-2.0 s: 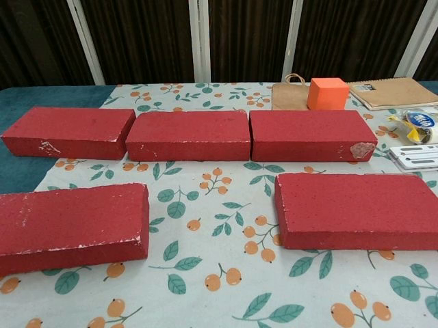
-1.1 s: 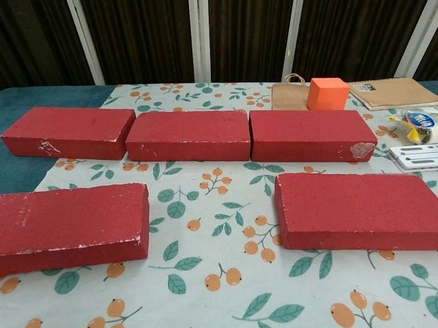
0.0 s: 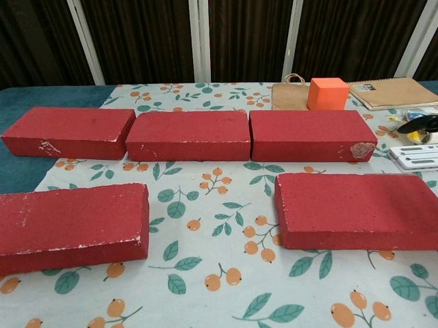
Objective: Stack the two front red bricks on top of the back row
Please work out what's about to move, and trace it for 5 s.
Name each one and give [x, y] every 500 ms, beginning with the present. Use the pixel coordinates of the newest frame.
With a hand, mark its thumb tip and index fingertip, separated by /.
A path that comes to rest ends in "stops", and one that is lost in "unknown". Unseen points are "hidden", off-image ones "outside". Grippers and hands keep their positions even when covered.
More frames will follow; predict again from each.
red brick: [368, 211] [368, 211] [368, 211] [368, 211] [368, 209] [366, 193] [353, 125] [299, 82] [263, 79] [250, 102] [251, 112]
right robot hand: [437, 220]/[397, 131] [377, 235]/[322, 150] [354, 237]/[302, 161] [354, 238]/[305, 167] [356, 239]/[308, 171] [356, 222]/[307, 154] [346, 152]/[298, 85] [287, 100]/[254, 45] [252, 94]/[225, 46] [241, 116]/[214, 73] [241, 126]/[215, 87]

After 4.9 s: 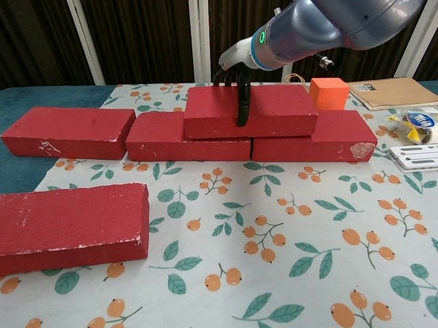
right robot hand: [241, 125]/[215, 86] [243, 128]/[218, 89] [247, 129]/[222, 90] [248, 126]/[222, 85] [246, 121]/[219, 78] [312, 83]/[277, 27] outside outside outside outside outside
left robot hand: outside outside outside outside outside outside outside outside [0, 225]/[18, 140] [31, 254]/[77, 172] [51, 262]/[99, 182]

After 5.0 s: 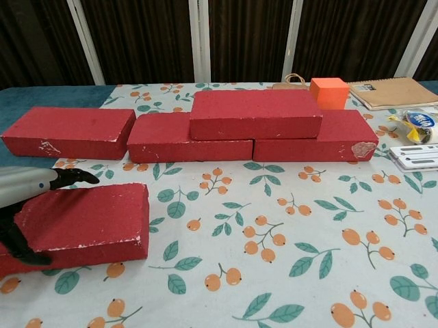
red brick with chipped edges: [57, 229] [53, 228] [46, 204] [47, 152] [67, 91] [96, 93] [113, 106] [118, 108] [126, 110] [128, 112] [128, 113]
left robot hand: [51, 262]/[99, 182] [42, 260]/[91, 181] [35, 233]/[85, 164] [38, 175]/[86, 119] [61, 108]/[103, 62] [91, 108]/[123, 64] [109, 119]/[138, 80] [114, 122]/[143, 82] [122, 124]/[151, 85] [126, 127]/[154, 88] [126, 128]/[154, 88]

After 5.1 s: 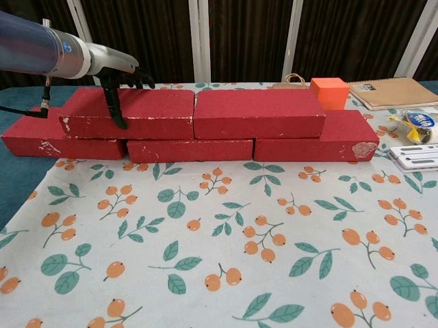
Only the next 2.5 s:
left robot hand: [126, 128]/[154, 87] [129, 127]/[157, 85] [129, 128]/[159, 85] [128, 126]/[158, 84] [115, 112]/[151, 69] [22, 85]/[46, 40]

